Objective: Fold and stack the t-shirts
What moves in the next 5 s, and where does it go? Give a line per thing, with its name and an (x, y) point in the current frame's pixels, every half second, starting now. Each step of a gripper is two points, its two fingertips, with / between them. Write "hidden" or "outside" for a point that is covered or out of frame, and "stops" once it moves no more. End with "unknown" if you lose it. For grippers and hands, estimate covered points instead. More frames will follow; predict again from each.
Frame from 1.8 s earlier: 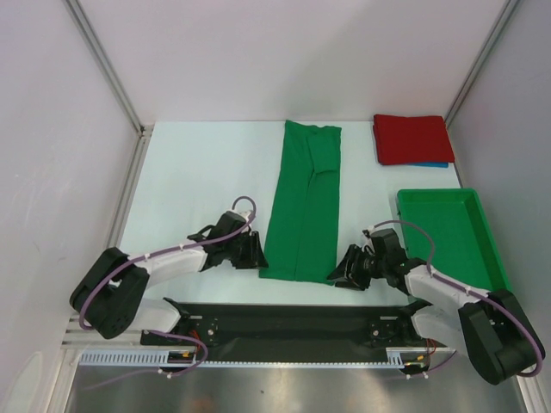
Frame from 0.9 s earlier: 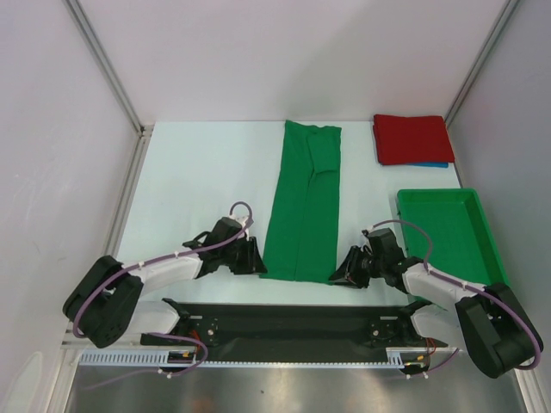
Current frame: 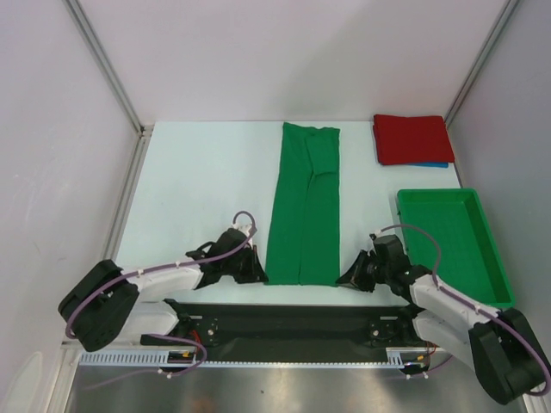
green t-shirt: (307, 207) (307, 206) (307, 194) (306, 183) stops
robot's left gripper: (267, 279)/(267, 279) (271, 288)/(271, 288) (282, 219)/(282, 219) (277, 186)/(277, 186) (278, 184)/(278, 184) (265, 178)/(273, 176) (288, 184)/(293, 183) (287, 187)/(292, 186) (274, 184)/(280, 182) (290, 195)/(295, 194) (284, 220)/(287, 219)
robot's right gripper: (337, 282)/(337, 282) (344, 288)/(344, 288) (338, 224)/(338, 224) (336, 191)/(336, 191) (338, 188)/(338, 188) (347, 176)/(350, 178) (322, 182)/(326, 184) (327, 187)/(328, 188) (340, 181)/(346, 186) (326, 208)/(331, 210) (329, 226)/(330, 227)

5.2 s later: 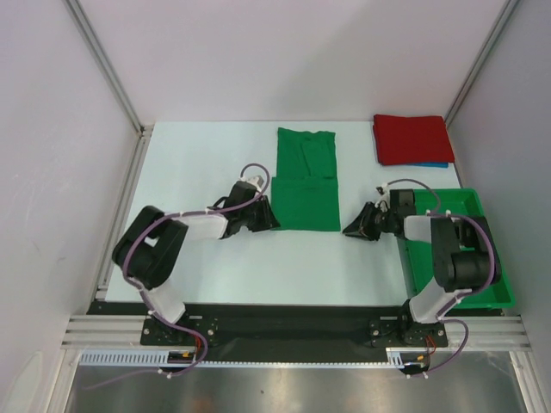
green t-shirt: (306, 182) (306, 182) (306, 182) (306, 182) (306, 182) (306, 182) (306, 182) (306, 182) (306, 182) (310, 188) (312, 208)
robot's left gripper: (275, 225)/(279, 224) (293, 218)/(298, 217) (290, 234)/(294, 233) (259, 225)/(268, 221) (266, 236)/(272, 228) (271, 234)/(275, 226) (274, 231)/(276, 228) (275, 230)/(276, 228) (275, 228)/(275, 228) (276, 233)/(276, 233) (284, 260)/(284, 260)
robot's right gripper: (343, 231)/(346, 232) (326, 213)/(330, 215) (338, 223)/(341, 226) (351, 229)/(361, 237) (343, 230)/(353, 244) (337, 223)/(345, 236) (337, 222)/(344, 235) (337, 223)/(340, 231) (338, 228)/(338, 228) (341, 237)/(341, 237) (348, 257)/(348, 257)

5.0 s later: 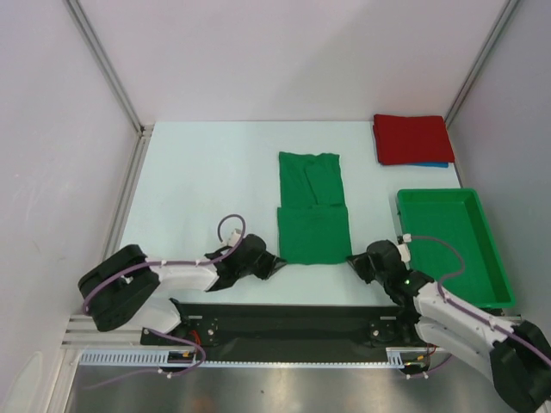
green t-shirt: (313, 210) (314, 221) (314, 204) (312, 194) (312, 190) (311, 188) (311, 186) stops
robot's left gripper: (285, 261)/(285, 261) (286, 273)/(286, 273) (284, 224)/(284, 224) (285, 171)/(285, 171) (286, 164)/(286, 164) (281, 162)/(281, 162) (283, 162)/(283, 162) (264, 156)/(272, 149) (307, 160)/(311, 156) (302, 160)/(305, 155) (286, 149)/(292, 143)
robot's right gripper: (348, 259)/(348, 259) (352, 272)/(352, 272) (356, 232)/(356, 232) (342, 173)/(342, 173) (341, 164)/(341, 164) (342, 165)/(342, 165) (340, 162)/(340, 162) (358, 149)/(365, 157) (322, 153)/(324, 155) (328, 156)/(329, 159) (337, 150)/(339, 154)

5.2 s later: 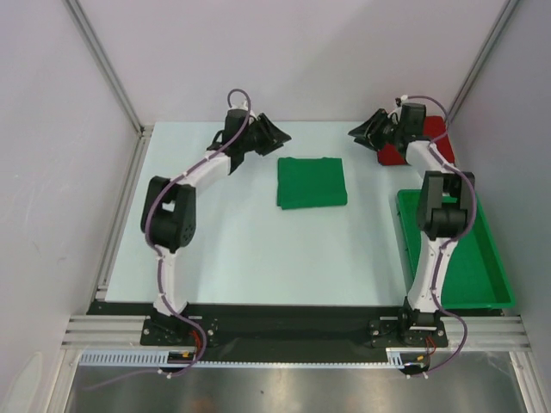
robot's left gripper: (284, 144)/(291, 139) (316, 198)/(321, 195) (291, 193)/(295, 190) (285, 200)/(290, 197) (270, 188)/(277, 185) (308, 226)/(318, 215) (330, 225)/(335, 212) (332, 217)/(336, 201) (334, 211)/(336, 201) (332, 206)/(332, 205) (324, 199)/(324, 198)
robot's right gripper: (349, 134)/(354, 140) (330, 197)/(331, 198) (347, 189)/(348, 190) (324, 192)/(325, 194) (339, 193)/(343, 196) (361, 175)/(374, 183) (374, 167)/(393, 177) (375, 166)/(397, 177) (368, 164)/(390, 175) (356, 169)/(374, 179) (342, 170)/(355, 182)

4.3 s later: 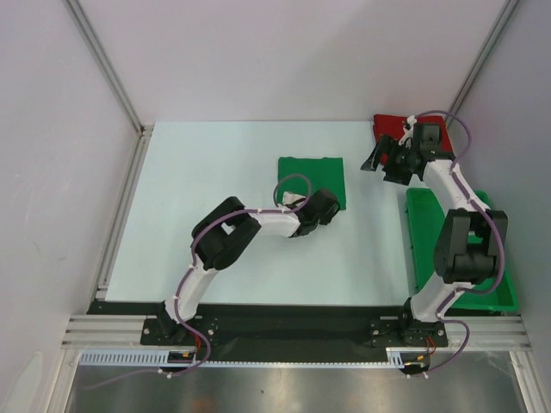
green t-shirt: (312, 183) (308, 181) (306, 179) (307, 178) (307, 178) (307, 179) (310, 181) (323, 186) (368, 173) (400, 148) (395, 142)
robot's left gripper: (333, 206)/(333, 205) (325, 203)/(325, 202) (323, 201)/(323, 200) (324, 195)/(324, 194) (323, 194)/(323, 193) (323, 194)/(323, 193) (324, 204)/(325, 199) (309, 242)/(315, 230) (285, 234)/(296, 232) (271, 236)/(283, 233) (272, 237)/(283, 234)
robot's right gripper: (363, 168)/(384, 178) (347, 167)/(361, 178) (333, 173)/(345, 184) (330, 173)/(340, 185) (329, 173)/(337, 186) (328, 169)/(334, 180) (333, 175)/(333, 175) (350, 175)/(350, 175) (385, 153)/(385, 153) (404, 121)/(404, 121) (402, 112)/(402, 112)

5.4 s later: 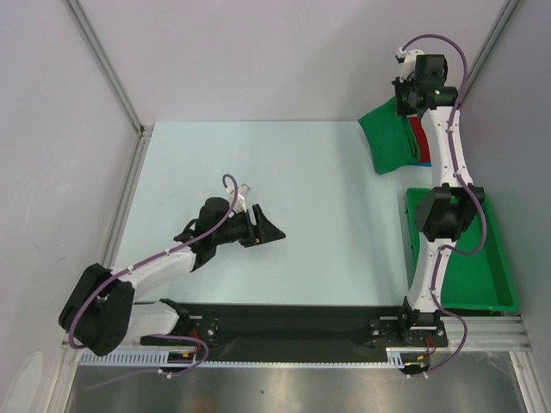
green t-shirt: (391, 137) (391, 136) (394, 134) (397, 132) (401, 134) (405, 137) (408, 139) stops
robot's left gripper: (272, 237)/(284, 234) (274, 238)/(285, 235) (273, 238)/(284, 234) (274, 238)/(284, 234) (275, 238)/(285, 233) (274, 239)/(284, 234) (274, 241)/(284, 236) (273, 242)/(283, 236) (270, 235)/(280, 230) (253, 243)/(263, 240) (251, 254)/(257, 250)
robot's right gripper: (400, 109)/(400, 109) (398, 108)/(398, 108) (404, 104)/(404, 104) (410, 102)/(410, 102) (415, 107)/(415, 107) (420, 110)/(420, 110) (427, 115)/(427, 115) (426, 117)/(435, 117) (417, 103)/(445, 98) (323, 137)/(350, 135) (321, 221)/(338, 230)

